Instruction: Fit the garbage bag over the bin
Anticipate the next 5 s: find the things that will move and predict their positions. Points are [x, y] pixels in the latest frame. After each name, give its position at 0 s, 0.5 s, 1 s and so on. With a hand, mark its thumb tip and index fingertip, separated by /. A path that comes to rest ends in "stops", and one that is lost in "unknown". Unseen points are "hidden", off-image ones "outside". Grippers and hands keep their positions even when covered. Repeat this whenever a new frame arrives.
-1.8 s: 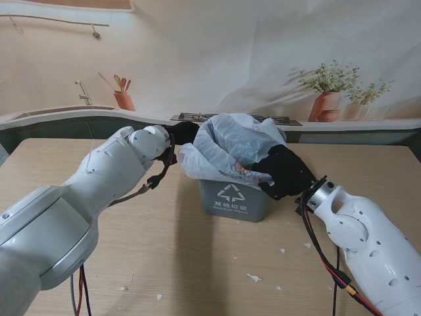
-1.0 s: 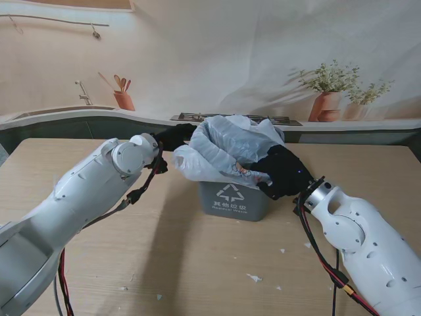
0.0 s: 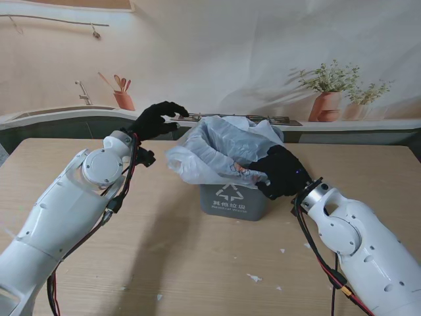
white printed garbage bag: [228, 153] [229, 153] [231, 154] [233, 154] [235, 152] [236, 150] [237, 149] [238, 149] stops
grey waste bin: [234, 172] [234, 172] [234, 172] [236, 172] [237, 169] stops
left hand: [180, 125]/[189, 115] [191, 161]/[209, 138] [194, 167]/[206, 153] [196, 169]/[205, 158] [199, 168]/[207, 156] [201, 167]/[209, 156] [201, 168]/[209, 156] [202, 168]/[210, 156] [203, 169]/[210, 157] [205, 169]/[212, 157] [201, 171]/[210, 157]
right hand: [256, 184]/[247, 167] [255, 184]/[247, 167] [256, 186]/[248, 168] [257, 188]/[248, 165] [260, 186]/[248, 155] [265, 176]/[254, 143] [264, 152]/[260, 123] [266, 134]/[266, 109] [279, 128]/[274, 118] [277, 125]/[272, 122] [278, 132]/[273, 127]

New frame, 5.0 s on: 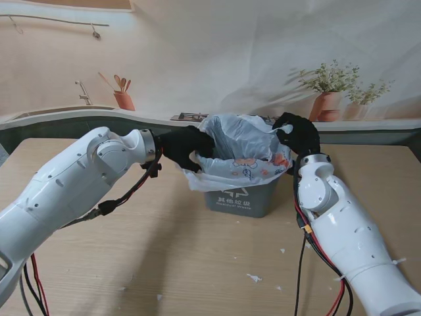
left hand: [201, 171]/[210, 157] [199, 172]/[210, 159] [199, 171]/[209, 159] [199, 171]/[210, 159] [198, 172]/[209, 160] [198, 172]/[209, 159] [199, 171]/[209, 157] [202, 174]/[215, 153] [201, 173]/[222, 140] [206, 156]/[219, 122] [200, 144]/[204, 108]
right hand: [278, 132]/[273, 127] [286, 125]/[282, 119] [288, 132]/[283, 125] [288, 142]/[284, 135] [287, 155]/[286, 135] [287, 137]/[296, 118] [296, 133]/[303, 115] [297, 139]/[302, 119] [296, 141]/[300, 121] [295, 144]/[298, 123] [294, 152]/[294, 128]

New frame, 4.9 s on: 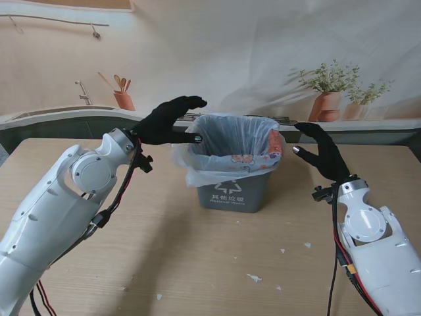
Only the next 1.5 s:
left hand: [201, 139]/[207, 103] [191, 170]/[188, 133] [203, 198]/[196, 166] [209, 205]/[201, 173]
right hand: [293, 149]/[294, 125] [300, 171]/[296, 143] [295, 197]/[289, 168] [285, 207]/[278, 179]

